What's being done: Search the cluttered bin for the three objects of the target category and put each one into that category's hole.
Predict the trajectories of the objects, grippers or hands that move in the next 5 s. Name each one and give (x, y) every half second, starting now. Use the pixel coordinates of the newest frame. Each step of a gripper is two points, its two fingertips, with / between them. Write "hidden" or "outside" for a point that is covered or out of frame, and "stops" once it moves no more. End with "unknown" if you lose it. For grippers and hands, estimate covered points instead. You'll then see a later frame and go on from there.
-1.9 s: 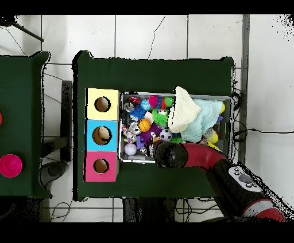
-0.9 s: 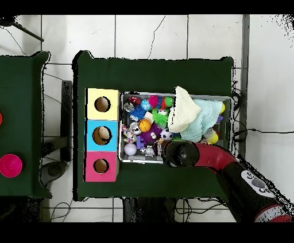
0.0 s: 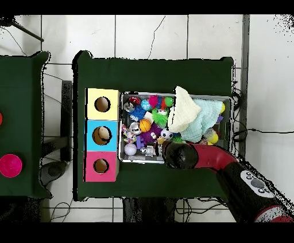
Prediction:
robot gripper: (161, 148)/(169, 148) (160, 149)/(168, 149) (158, 152)/(167, 152) (153, 151)/(166, 151) (152, 151)/(166, 151) (151, 151)/(165, 151) (151, 151)/(164, 151) (150, 152)/(162, 152) (150, 150)/(162, 150) (153, 147)/(165, 147) (154, 144)/(165, 144)

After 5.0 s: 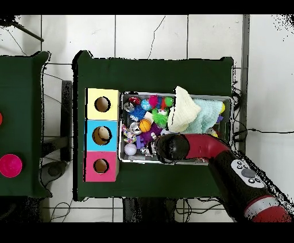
robot gripper: (154, 144)/(165, 144) (155, 143)/(164, 143) (156, 141)/(163, 141) (159, 138)/(165, 138) (163, 136)/(169, 136) (169, 135)/(174, 135) (168, 136)/(172, 136) (164, 136)/(169, 136) (168, 143)/(172, 143) (172, 153)/(176, 153) (169, 164)/(174, 164)

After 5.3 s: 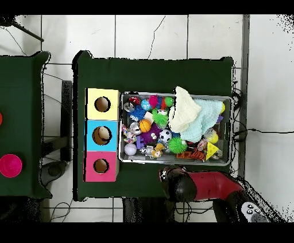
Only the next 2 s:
robot gripper: (164, 169)/(169, 169) (155, 175)/(160, 175) (147, 179)/(152, 179) (144, 183)/(148, 183) (143, 185)/(148, 185)

